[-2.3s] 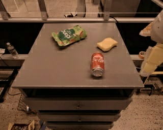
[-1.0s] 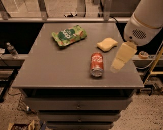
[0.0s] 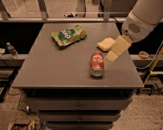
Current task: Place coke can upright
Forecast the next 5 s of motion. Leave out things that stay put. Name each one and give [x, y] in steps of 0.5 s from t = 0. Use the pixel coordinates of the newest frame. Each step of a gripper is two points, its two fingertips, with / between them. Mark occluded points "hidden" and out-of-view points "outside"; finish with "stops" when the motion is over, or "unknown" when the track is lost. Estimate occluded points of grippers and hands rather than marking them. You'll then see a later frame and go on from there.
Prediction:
red coke can: [97, 64] [97, 64] [97, 64] [97, 64] [97, 64] [97, 64] [98, 64] [100, 62] [102, 58] [103, 53] [100, 49]
robot gripper: [107, 63]/[125, 41] [98, 54]/[125, 47] [91, 53]/[125, 50] [87, 55]/[122, 53] [83, 57]/[117, 55] [79, 59]/[113, 56] [85, 64]/[110, 60] [91, 66]/[107, 62] [92, 58]/[106, 54] [93, 51]/[104, 47] [90, 45]/[99, 40]

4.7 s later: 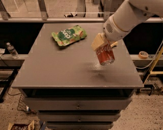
red coke can: [104, 52] [98, 47] [93, 43] [90, 43] [90, 45] [90, 49] [89, 52] [88, 54] [87, 55] [86, 55] [84, 56]
robot gripper: [93, 49]/[104, 44] [88, 43]/[96, 38] [84, 38]/[88, 32] [81, 39]/[85, 32] [81, 42]/[87, 34] [82, 46]/[91, 37] [81, 50]/[91, 40] [80, 53]/[89, 42] [79, 54]/[88, 42] [77, 56]/[88, 43] [75, 58]/[87, 44]

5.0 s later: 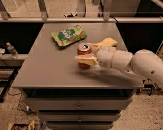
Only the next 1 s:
robot gripper: [75, 58]/[87, 44] [78, 64]/[95, 39] [89, 61]/[110, 34]

